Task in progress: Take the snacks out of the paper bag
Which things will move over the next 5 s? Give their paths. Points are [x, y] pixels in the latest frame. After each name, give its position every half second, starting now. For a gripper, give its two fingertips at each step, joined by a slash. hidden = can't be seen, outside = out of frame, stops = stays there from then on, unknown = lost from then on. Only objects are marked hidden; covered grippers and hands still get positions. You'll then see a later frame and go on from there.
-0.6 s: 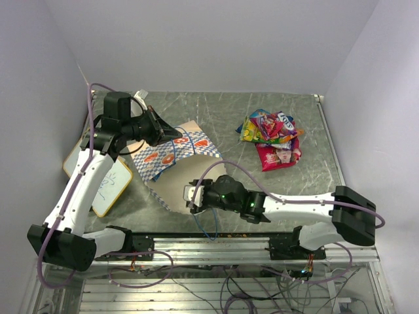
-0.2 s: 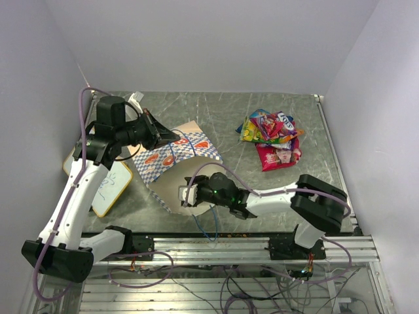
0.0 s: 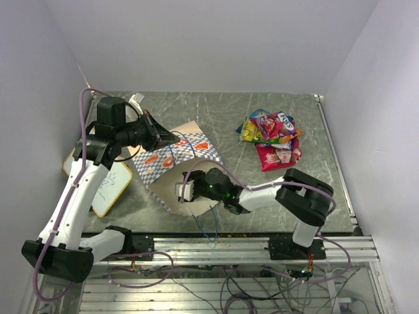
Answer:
blue checkered paper bag: [178, 168] [178, 169] [179, 169] [179, 170] [177, 168] [177, 166] [182, 163] [207, 158] [204, 156] [190, 154] [187, 154]
blue M&M's packet: hidden hidden hidden hidden [188, 175] [201, 169] [228, 149] [265, 150] [272, 157] [258, 165] [251, 167]
robot's left gripper: [179, 138]/[179, 138] [178, 141]/[178, 141] [180, 143]/[180, 143] [180, 143]/[180, 143] [178, 135]/[178, 135] [181, 127]/[181, 127] [188, 115]/[188, 115] [209, 90]/[209, 90] [166, 115]/[166, 115] [149, 124]/[159, 112] [123, 126]/[142, 110]
robot's right gripper: [181, 183]/[181, 174] [168, 176]/[167, 163] [159, 175]/[156, 162] [159, 169]/[158, 167] [177, 177]/[177, 176] [206, 182]/[206, 180] [230, 151]/[231, 150] [280, 112]/[281, 112] [269, 154]/[270, 154] [258, 158]/[260, 158] [251, 153]/[272, 154]

